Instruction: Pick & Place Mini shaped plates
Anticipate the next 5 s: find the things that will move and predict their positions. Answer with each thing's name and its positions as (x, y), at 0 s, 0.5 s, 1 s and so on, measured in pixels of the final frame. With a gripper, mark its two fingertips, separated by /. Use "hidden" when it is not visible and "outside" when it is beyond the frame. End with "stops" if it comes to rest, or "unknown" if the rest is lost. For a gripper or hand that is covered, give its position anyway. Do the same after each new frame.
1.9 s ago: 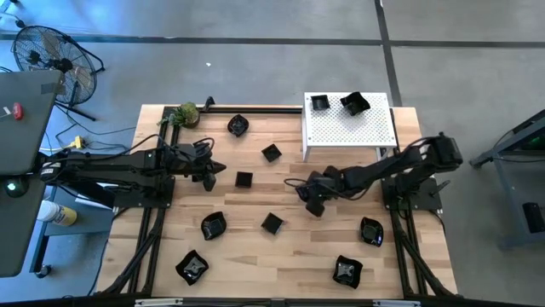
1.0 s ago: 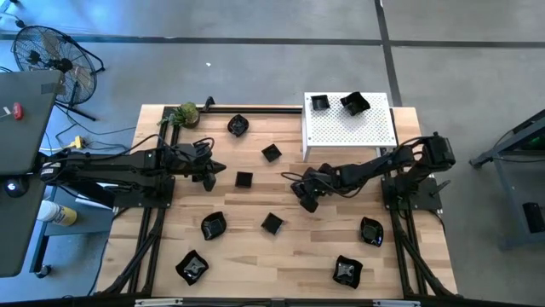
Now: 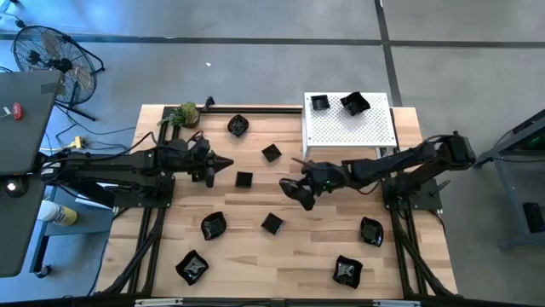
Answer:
black rounded mini plate: (291, 188) (286, 182) (284, 181) (284, 177) (284, 177) (284, 177) (283, 174) (279, 166) (272, 160) (270, 145) (269, 133)
robot's left gripper: (234, 161)/(234, 162) (253, 149)/(254, 156) (264, 154)/(264, 162) (275, 159)/(273, 168) (278, 159)/(277, 167) (277, 163)/(277, 163) (276, 159)/(276, 159) (273, 157)/(273, 157) (265, 145)/(265, 145) (261, 131)/(261, 131) (258, 124)/(258, 124)
robot's right gripper: (289, 196)/(295, 185) (284, 190)/(287, 179) (283, 188)/(283, 179) (283, 184)/(281, 176) (283, 184)/(281, 176) (283, 183)/(281, 176) (285, 185)/(282, 177) (288, 178)/(287, 172) (290, 183)/(289, 177) (295, 156)/(299, 150) (278, 144)/(287, 134)

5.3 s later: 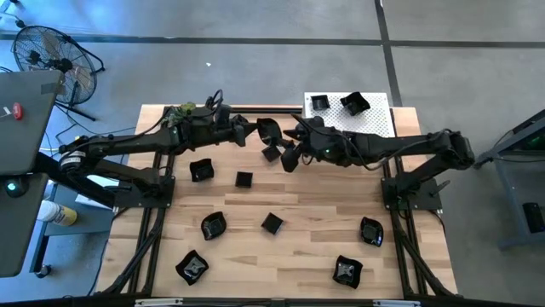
black rounded mini plate: (269, 132) (269, 132) (269, 131) (270, 132) (287, 127) (326, 130) (341, 129) stops
robot's left gripper: (258, 124)/(258, 124) (259, 124)/(259, 124) (259, 123)/(259, 123) (260, 126)/(260, 126) (247, 122)/(250, 127) (239, 122)/(240, 125) (240, 124)/(240, 126) (239, 126)/(240, 127) (241, 135)/(241, 135) (242, 139)/(242, 139) (241, 142)/(241, 142)
robot's right gripper: (278, 139)/(284, 133) (281, 135)/(281, 135) (278, 136)/(283, 131) (282, 130)/(282, 130) (297, 117)/(298, 117) (340, 124)/(340, 124) (350, 126)/(350, 125) (346, 122)/(349, 119) (339, 140)/(339, 140) (325, 192)/(325, 192) (339, 231)/(339, 229)

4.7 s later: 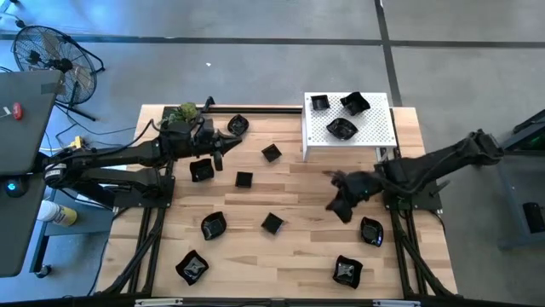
black wavy square plate: (347, 271) (346, 271) (345, 271) (343, 270) (332, 257) (316, 190) (334, 136) (349, 93) (351, 97) (353, 100) (355, 103)
robot's right gripper: (326, 211)/(326, 210) (344, 244)/(345, 240) (350, 265)/(351, 259) (349, 261)/(349, 260) (339, 247)/(339, 247) (325, 184)/(326, 184) (343, 109)/(343, 109) (362, 87)/(362, 87) (367, 88)/(367, 88) (364, 94)/(364, 94) (361, 92)/(362, 91)

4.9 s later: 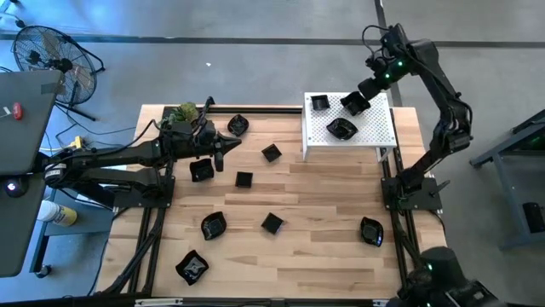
black rounded mini plate: (214, 226) (214, 226) (214, 226) (214, 226) (214, 226) (214, 226) (217, 221) (226, 207) (240, 179) (261, 130) (272, 120)
robot's left gripper: (241, 141)/(241, 141) (239, 146)/(239, 146) (230, 156)/(230, 156) (211, 184)/(212, 187) (205, 204)/(208, 208) (203, 215)/(206, 219) (208, 219)/(209, 220) (210, 220)/(210, 220) (235, 167)/(235, 167) (254, 132)/(254, 132) (264, 121)/(264, 121)
robot's right gripper: (363, 94)/(365, 92) (333, 88)/(333, 88) (299, 106)/(299, 106) (296, 136)/(296, 136) (310, 129)/(310, 128) (311, 128)/(311, 128) (311, 128)/(311, 128) (311, 128)/(311, 128) (308, 132)/(309, 131) (291, 132)/(293, 130) (290, 126)/(293, 124)

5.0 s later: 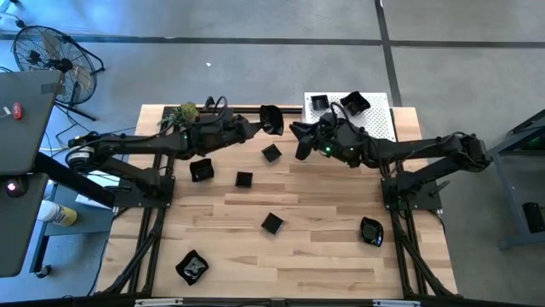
black rounded mini plate: (272, 120) (269, 113) (269, 112) (268, 112) (270, 112) (273, 115) (280, 124) (287, 134) (290, 138) stops
small black square dish: (272, 153) (272, 153) (272, 153) (272, 153) (272, 153) (271, 154) (269, 159) (267, 164) stops
robot's left gripper: (264, 121)/(264, 121) (261, 114)/(261, 114) (261, 113)/(261, 113) (261, 113)/(261, 113) (263, 118)/(264, 118) (258, 119)/(262, 122) (247, 122)/(248, 123) (248, 127)/(248, 127) (258, 134)/(258, 135) (271, 134)/(275, 135) (274, 139)/(279, 141)
robot's right gripper: (290, 126)/(293, 124) (287, 125)/(290, 122) (283, 121)/(286, 119) (280, 120)/(281, 119) (281, 119)/(281, 118) (292, 109)/(292, 109) (335, 113)/(336, 113) (338, 120)/(338, 119) stops

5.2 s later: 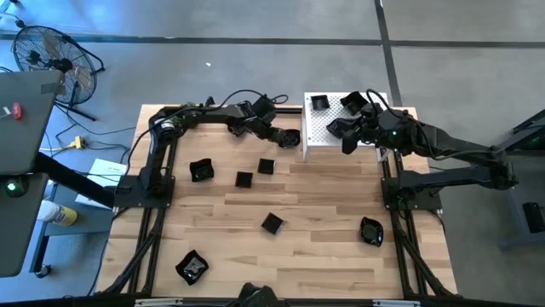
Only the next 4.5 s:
black rounded mini plate: (290, 138) (290, 138) (290, 138) (286, 138) (286, 140) (286, 140) (286, 140) (286, 141) (281, 139) (283, 147)
robot's left gripper: (275, 137)/(279, 139) (275, 137)/(279, 138) (274, 139)/(279, 141) (270, 141)/(274, 143) (269, 143)/(270, 143) (271, 142)/(272, 143) (270, 139)/(276, 142) (273, 142)/(274, 143) (269, 139)/(269, 139) (267, 144)/(267, 144)
robot's right gripper: (337, 122)/(337, 121) (337, 121)/(337, 121) (336, 120)/(337, 120) (336, 120)/(337, 120) (336, 121)/(337, 120) (336, 120)/(337, 120) (336, 120)/(337, 120) (337, 120)/(337, 120) (336, 121)/(337, 121) (324, 145)/(324, 144)

